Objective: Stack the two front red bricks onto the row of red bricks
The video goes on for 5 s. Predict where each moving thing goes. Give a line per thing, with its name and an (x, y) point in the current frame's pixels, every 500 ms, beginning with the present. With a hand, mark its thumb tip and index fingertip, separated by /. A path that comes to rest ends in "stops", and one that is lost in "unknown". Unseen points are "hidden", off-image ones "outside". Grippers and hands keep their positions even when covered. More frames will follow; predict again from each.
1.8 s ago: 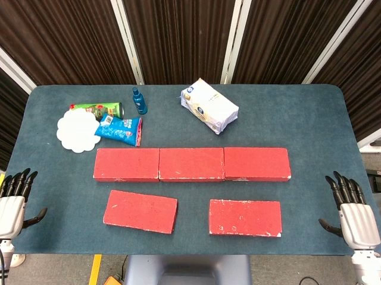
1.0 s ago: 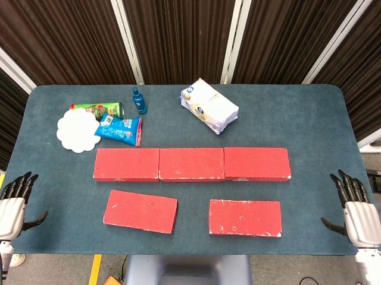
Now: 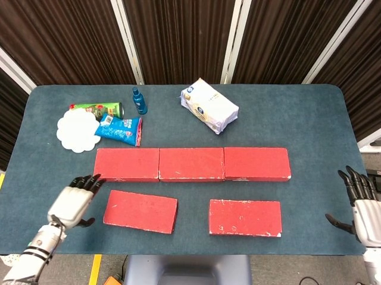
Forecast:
left robot hand: (94, 219)/(105, 180) (114, 224)/(123, 186) (126, 233)/(136, 195) (137, 236)/(147, 198) (142, 233)/(153, 195) (140, 230)/(151, 193) (137, 229)/(148, 192) (136, 229)/(146, 192) (135, 228)/(146, 191) (133, 227)/(143, 190) (130, 227)/(141, 190)
right robot hand: (326, 215)/(339, 171) (326, 214)/(338, 171) (324, 215)/(335, 171) (324, 215)/(334, 171) (323, 216)/(333, 172) (322, 216)/(332, 172) stops

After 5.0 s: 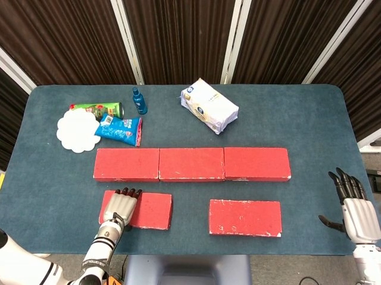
red brick: (136, 210) (123, 202) (131, 180) (139, 161) (148, 159) (153, 161) (153, 162) stops
left robot hand: (130, 227)/(141, 190) (117, 222)/(125, 182) (128, 199)/(135, 160) (139, 179)/(145, 142) (149, 175)/(152, 139) (154, 177)/(157, 141) (154, 178)/(157, 142) (155, 179)/(158, 143) (156, 179)/(159, 144) (158, 179)/(160, 142) (160, 179)/(163, 141)

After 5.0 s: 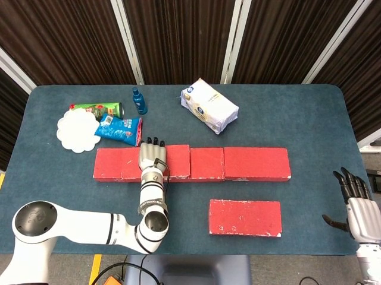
left robot hand: (160, 179)/(163, 141) (148, 177)/(151, 141) (140, 177)/(143, 145) (137, 177)/(141, 147) (141, 176)/(144, 145) (142, 176)/(146, 144) (145, 175)/(148, 143) (138, 167)/(142, 131) (97, 168)/(97, 127) (53, 201)/(46, 161) (38, 217)/(29, 178)
right robot hand: (323, 215)/(333, 172) (320, 216)/(329, 173) (317, 217)/(326, 173) (316, 217)/(325, 173) (317, 217)/(326, 173) (316, 217)/(325, 173) (316, 217)/(325, 173) (317, 217)/(326, 173) (315, 218)/(325, 174) (301, 221)/(303, 176) (276, 233)/(266, 187)

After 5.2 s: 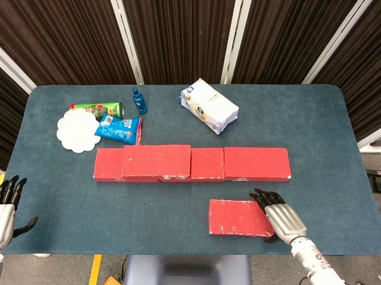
red brick: (245, 218) (245, 218) (245, 218) (245, 217) (242, 214) (242, 201) (246, 176) (239, 156) (234, 155) (233, 159) (231, 159)
left robot hand: (36, 217)/(26, 179) (34, 217)/(23, 179) (34, 217)/(22, 179) (33, 217)/(20, 179) (33, 217)/(20, 179) (33, 217)/(20, 179) (33, 217)/(20, 179) (32, 217)/(19, 180) (31, 217)/(18, 180) stops
right robot hand: (265, 239)/(250, 194) (259, 239)/(245, 196) (253, 239)/(239, 197) (249, 237)/(236, 197) (246, 235)/(233, 194) (248, 222)/(234, 181) (251, 197)/(239, 156) (244, 176)/(228, 136) (240, 174)/(223, 137) (239, 177)/(223, 142) (236, 177)/(220, 142)

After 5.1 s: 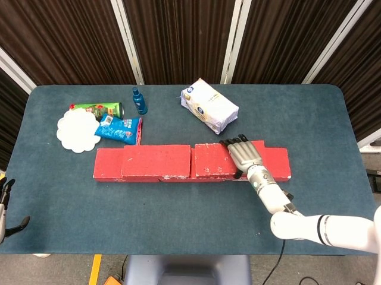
red brick: (230, 159) (226, 160) (224, 161) (222, 161) stops
right robot hand: (235, 177)/(220, 142) (232, 178)/(216, 142) (230, 178)/(214, 143) (228, 179)/(212, 144) (227, 179)/(212, 144) (227, 178)/(211, 143) (226, 178)/(211, 143) (225, 177)/(210, 142) (227, 176)/(212, 139) (244, 171)/(232, 132) (266, 166)/(257, 126)

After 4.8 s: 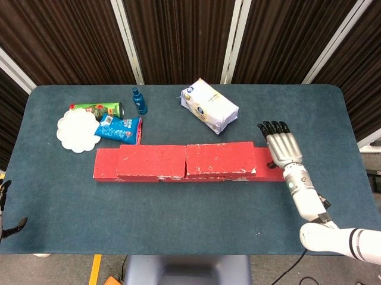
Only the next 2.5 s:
right robot hand: (267, 166)/(258, 125) (265, 167)/(256, 128) (258, 166)/(248, 128) (255, 167)/(244, 129) (263, 168)/(258, 126) (288, 195)/(288, 154)

